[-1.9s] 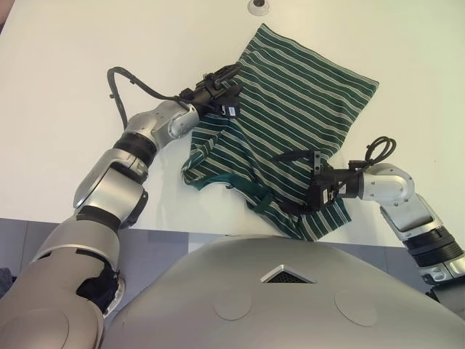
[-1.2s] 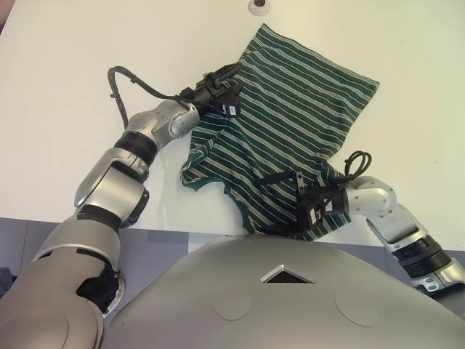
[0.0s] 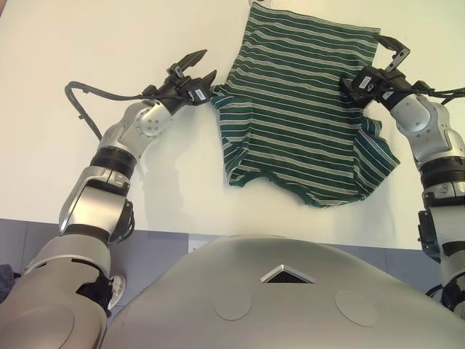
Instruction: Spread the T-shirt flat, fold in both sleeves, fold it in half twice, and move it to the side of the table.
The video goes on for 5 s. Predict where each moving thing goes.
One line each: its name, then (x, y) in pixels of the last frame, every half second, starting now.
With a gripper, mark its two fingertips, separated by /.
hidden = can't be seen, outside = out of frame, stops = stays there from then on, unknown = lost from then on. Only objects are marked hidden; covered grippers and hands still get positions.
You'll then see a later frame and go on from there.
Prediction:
left gripper: (207, 49)/(217, 70) (240, 36)/(252, 66) (237, 72)/(244, 96) (234, 108)/(236, 127) (196, 112)/(199, 130) (280, 105)/(283, 128) (242, 107)/(240, 118) (253, 89)/(255, 107) (278, 68)/(284, 95) (248, 74)/(259, 95) (219, 81)/(234, 95)
right gripper: (373, 36)/(341, 77) (403, 0)/(345, 18) (356, 34)/(319, 64) (310, 68)/(294, 111) (312, 64)/(297, 108) (315, 63)/(299, 108) (313, 62)/(297, 107) (314, 61)/(297, 105) stops

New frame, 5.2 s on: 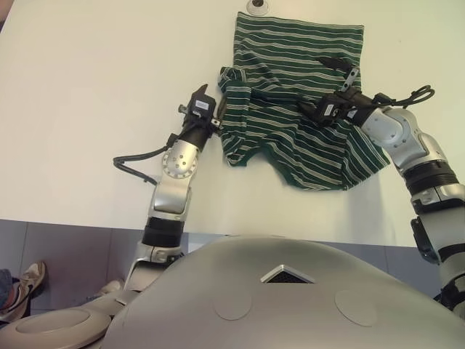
green striped T-shirt: (298, 103) (298, 103) (298, 103) (297, 103) (294, 103) (292, 105) (293, 112) (293, 112) (290, 114) (287, 116) (283, 118)
left gripper: (207, 84)/(225, 95) (221, 92)/(233, 98) (235, 99)/(241, 102) (231, 101)/(235, 102) (205, 103)/(208, 105) (176, 93)/(190, 99) (149, 52)/(190, 68) (179, 55)/(198, 93) (182, 77)/(196, 114) (186, 99)/(194, 135) (190, 121)/(192, 156)
right gripper: (315, 59)/(297, 102) (315, 59)/(297, 101) (315, 58)/(297, 101) (315, 58)/(297, 101) (315, 58)/(297, 101) (314, 63)/(293, 107) (312, 75)/(284, 122) (345, 72)/(310, 124) (358, 78)/(326, 128) (372, 84)/(342, 133) (385, 89)/(358, 137)

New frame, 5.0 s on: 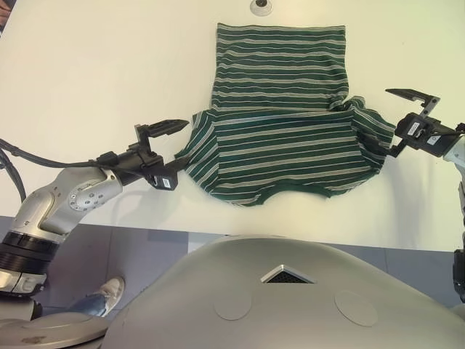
green striped T-shirt: (283, 118) (283, 128) (283, 132) (283, 132) (283, 132) (283, 132) (285, 131) (287, 130) stops
left gripper: (190, 121)/(192, 156) (179, 125)/(186, 162) (163, 129)/(173, 168) (163, 142)/(170, 175) (170, 145)/(174, 166) (178, 148)/(178, 156) (197, 148)/(196, 153) (219, 146)/(218, 151) (241, 144)/(240, 149) (249, 139)/(248, 144) (261, 148)/(261, 157)
right gripper: (385, 89)/(358, 137) (380, 112)/(357, 159) (383, 108)/(359, 159) (386, 103)/(359, 153) (384, 101)/(356, 151) (382, 100)/(354, 149) (381, 99)/(352, 148) (381, 97)/(351, 147) (380, 96)/(350, 146) (376, 95)/(345, 145) (374, 95)/(347, 148)

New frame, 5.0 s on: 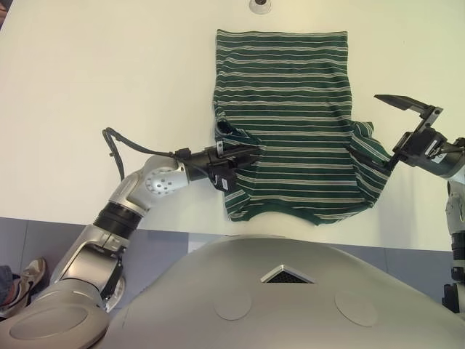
left gripper: (261, 148)/(261, 157) (250, 119)/(254, 140) (236, 105)/(246, 128) (234, 106)/(244, 128) (232, 106)/(243, 128) (233, 106)/(244, 129) (234, 106)/(245, 129) (236, 106)/(247, 128) (238, 106)/(248, 129) (238, 108)/(248, 130) (228, 136)/(235, 157)
right gripper: (374, 95)/(347, 148) (396, 108)/(371, 157) (434, 129)/(403, 169) (409, 142)/(396, 167) (392, 155)/(392, 163) (384, 151)/(385, 155) (370, 146)/(371, 150) (333, 155)/(333, 160) (320, 148)/(318, 157) (317, 137)/(302, 166) (351, 139)/(332, 187)

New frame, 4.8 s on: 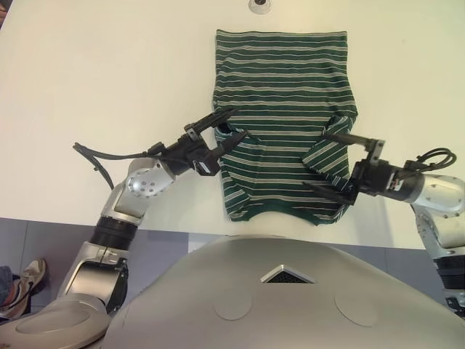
green striped T-shirt: (284, 126) (284, 126) (284, 126) (284, 126) (284, 126) (284, 126) (284, 126) (280, 132) (276, 146) (275, 127) (273, 100)
left gripper: (238, 108)/(248, 131) (213, 177)/(216, 197) (222, 187)/(222, 206) (227, 187)/(227, 207) (227, 186)/(227, 207) (236, 191)/(233, 207) (238, 191)/(237, 196) (231, 188)/(230, 193) (222, 192)/(222, 198) (228, 159)/(227, 164) (207, 84)/(209, 88)
right gripper: (322, 135)/(302, 182) (395, 145)/(376, 194) (360, 169)/(355, 214) (351, 184)/(348, 208) (347, 192)/(347, 198) (344, 192)/(344, 198) (343, 192)/(343, 198) (349, 193)/(349, 199) (356, 204)/(356, 211) (343, 167)/(343, 172) (340, 100)/(339, 105)

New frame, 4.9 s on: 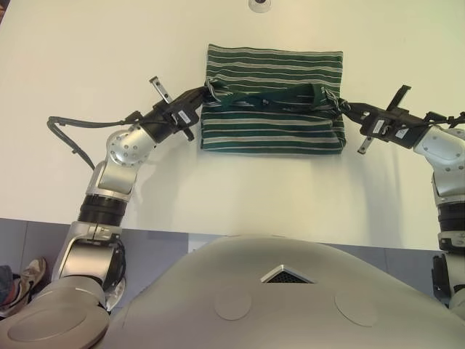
green striped T-shirt: (272, 101) (275, 96) (278, 92) (279, 89) (278, 88) (276, 87) (274, 93) (267, 115) (258, 119) (249, 114) (244, 111)
left gripper: (206, 87)/(209, 91) (213, 67)/(215, 70) (219, 50)/(222, 54) (225, 44)/(228, 48) (220, 42)/(230, 53) (197, 25)/(220, 36) (152, 0)/(194, 0) (90, 0)/(160, 0) (80, 0)/(157, 0) (97, 0)/(169, 0) (105, 0)/(175, 0)
right gripper: (340, 103)/(339, 108) (342, 80)/(340, 85) (345, 61)/(342, 67) (352, 55)/(349, 60) (350, 57)/(338, 69) (364, 37)/(334, 58) (380, 18)/(340, 47) (335, 84)/(319, 126) (288, 88)/(281, 135) (240, 62)/(235, 108) (215, 47)/(211, 95)

